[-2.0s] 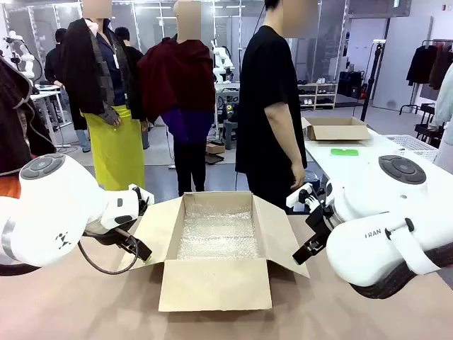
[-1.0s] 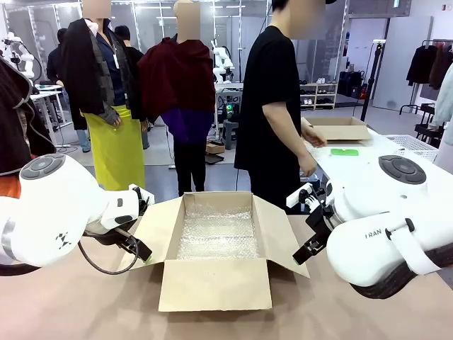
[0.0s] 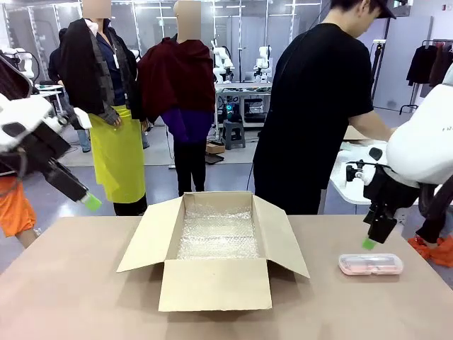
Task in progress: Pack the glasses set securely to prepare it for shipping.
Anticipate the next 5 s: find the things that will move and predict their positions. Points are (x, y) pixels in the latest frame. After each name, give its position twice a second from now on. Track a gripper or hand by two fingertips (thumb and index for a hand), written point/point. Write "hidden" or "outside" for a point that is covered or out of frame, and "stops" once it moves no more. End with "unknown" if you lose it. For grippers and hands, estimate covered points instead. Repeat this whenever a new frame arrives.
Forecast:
pink glasses case: (371, 264) (371, 264) (371, 264) (371, 264) (371, 264) (371, 264) (371, 264) (371, 264) (369, 261) (367, 239) (365, 212)
green glasses case: hidden hidden (343, 130) (339, 127) (330, 121) (322, 117) (315, 116) (311, 123) (317, 124) (315, 126) (311, 128)
hand on the left: outside outside (367, 120)/(369, 127) (350, 118)/(346, 125) (335, 111)/(332, 118) (325, 114)/(322, 121) (316, 123)/(312, 132) (311, 130)/(306, 136) (318, 131)/(312, 138) (319, 134)/(314, 142) (319, 138)/(314, 147)
hand on the right: outside outside outside (328, 124)/(333, 130) (320, 121)/(326, 127) (314, 116)/(320, 123) (310, 111)/(315, 119) (306, 116)/(311, 122) (311, 118)/(316, 124) (312, 122)/(317, 127) (314, 127)/(318, 132)
robot's left gripper: (98, 207)/(87, 193) (94, 195)/(85, 183) stops
robot's right gripper: (368, 225)/(366, 247) (371, 223)/(370, 246) (361, 240)/(381, 264) (361, 244)/(384, 267) (365, 238)/(382, 262) (367, 241)/(381, 264) (366, 251)/(379, 275) (367, 255)/(379, 278) (368, 261)/(374, 273) (369, 243)/(377, 258) (363, 211)/(370, 224)

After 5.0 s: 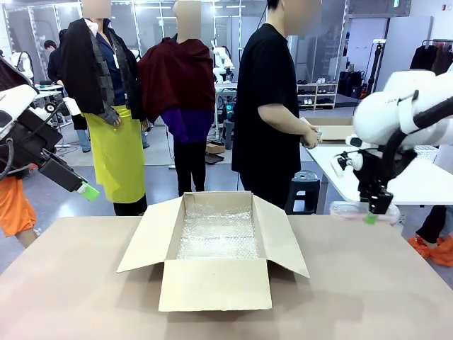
pink glasses case: (365, 212) (301, 197) (246, 199) (227, 210) (226, 217) (226, 223) (225, 228) stops
green glasses case: (311, 128) hidden (321, 137) hidden hidden hidden hidden hidden hidden (347, 239) (347, 239)
hand on the left: (319, 138)/(314, 147) outside (329, 143)/(323, 152) outside outside outside outside outside outside (330, 218)/(337, 225) (301, 192)/(297, 200)
hand on the right: (314, 127)/(318, 132) outside (326, 132)/(328, 138) outside outside outside outside outside outside outside (322, 143)/(314, 147)
robot's right gripper: (363, 211)/(370, 224) (300, 195)/(303, 206) (248, 196)/(248, 206) (230, 208)/(229, 218) (227, 218)/(226, 230) (228, 214)/(227, 231) (230, 211)/(228, 228) (230, 213)/(228, 230) (230, 213)/(228, 230) (237, 192)/(232, 208) (270, 197)/(256, 212)

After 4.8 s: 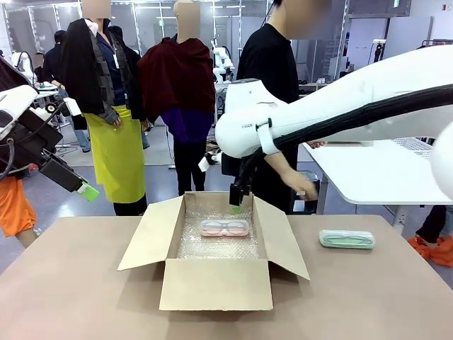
clear bubble wrap sheet: hidden hidden hidden hidden hidden (312, 139) (315, 133) (337, 127) (338, 125) (328, 142) (326, 148)
hand on the left: (312, 191)/(313, 200) (285, 194)/(273, 199) (332, 186)/(332, 195) (358, 178)/(362, 189) (348, 166)/(345, 173) (337, 148)/(332, 155) (338, 139)/(334, 147) (357, 129)/(357, 138) outside outside outside
hand on the right: (322, 143)/(314, 147) outside outside outside (323, 140)/(329, 145) (313, 124)/(316, 130) (316, 115)/(321, 121) (333, 113)/(339, 118) (330, 110)/(336, 114) outside outside
robot's right gripper: (248, 195)/(238, 211) (315, 208)/(294, 220) (373, 240)/(343, 246) (381, 246)/(349, 248) (383, 247)/(351, 249) (381, 231)/(358, 243) (370, 208)/(374, 231) (356, 203)/(363, 225) (348, 214)/(354, 233) (345, 222)/(350, 240) (343, 228)/(349, 246)

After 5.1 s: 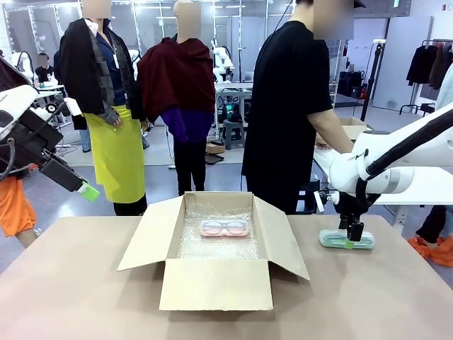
green glasses case: (347, 239) (348, 233) (351, 223) (354, 212) (313, 217) (273, 221) (232, 225) (225, 237) (222, 247) (223, 251) (223, 251)
open brown cardboard box: (336, 129) (336, 129) (336, 129) (336, 129) (343, 136) (349, 143) (356, 150) stops
clear bubble wrap sheet: (326, 149) hidden hidden hidden hidden hidden hidden (334, 80) hidden hidden hidden
robot's right gripper: (343, 230)/(349, 247) (343, 238)/(347, 250) (343, 236)/(347, 248) (350, 213)/(352, 224) (327, 201)/(328, 212) (271, 209)/(272, 222) (232, 222)/(232, 236) (223, 233)/(222, 247) (220, 244)/(218, 258) (224, 239)/(221, 259) (224, 237)/(222, 257)

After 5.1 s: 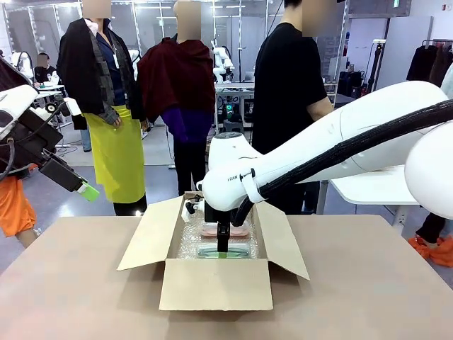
hand on the left: outside outside outside outside outside outside (335, 147)/(343, 148) (335, 147)/(343, 149) (335, 144)/(343, 148) (300, 198)/(286, 203) (312, 188)/(303, 193)
hand on the right: outside outside outside outside outside outside (328, 146)/(321, 150) (328, 146)/(321, 149) (317, 118)/(321, 125) outside outside
robot's left gripper: (95, 196)/(85, 184) (95, 196)/(85, 184) (95, 196)/(85, 184) (98, 193)/(84, 185) (107, 182)/(88, 191) (112, 177)/(95, 195) (113, 182)/(99, 200) (113, 181)/(99, 198) (110, 192)/(98, 211) (115, 204)/(108, 226) (130, 211)/(125, 233)
robot's right gripper: (224, 237)/(222, 257) (224, 237)/(222, 257) (224, 237)/(222, 257) (233, 221)/(229, 239) (266, 190)/(251, 202) (332, 191)/(308, 199) (373, 201)/(343, 207) (365, 201)/(336, 207) stops

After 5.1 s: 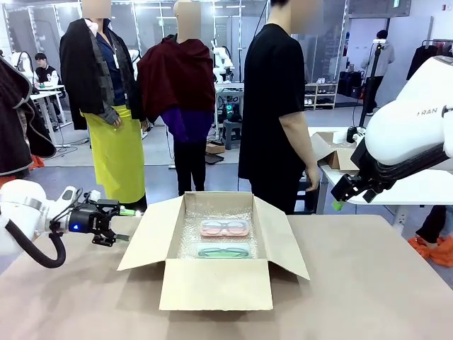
pink glasses case: (225, 228) (225, 228) (225, 228) (225, 228) (215, 229) (203, 229) (179, 229) (144, 228) (123, 229) (111, 230) (111, 230)
green glasses case: (223, 251) (223, 251) (223, 251) (223, 251) (212, 251) (199, 252) (172, 252) (133, 251) (110, 252) (98, 254) (98, 254)
open cardboard box lined with bubble wrap: (214, 249) (214, 249) (214, 249) (214, 249) (201, 250) (185, 251) (155, 251) (113, 251) (90, 252) (76, 254) (76, 254)
hand on the left: (315, 186)/(306, 191) (303, 194)/(292, 198) (312, 186)/(302, 191) (313, 189)/(302, 195) (312, 190)/(301, 195) (311, 189)/(301, 195) (310, 188)/(300, 194) stops
robot's left gripper: (132, 213)/(128, 236) (145, 224)/(144, 242) (146, 224)/(147, 234) (145, 228)/(145, 229) (145, 228)/(145, 229) (138, 229)/(138, 230) (92, 228)/(92, 229) (49, 230)/(49, 231) (16, 233)/(16, 233) (8, 233)/(8, 234) (8, 233)/(8, 234)

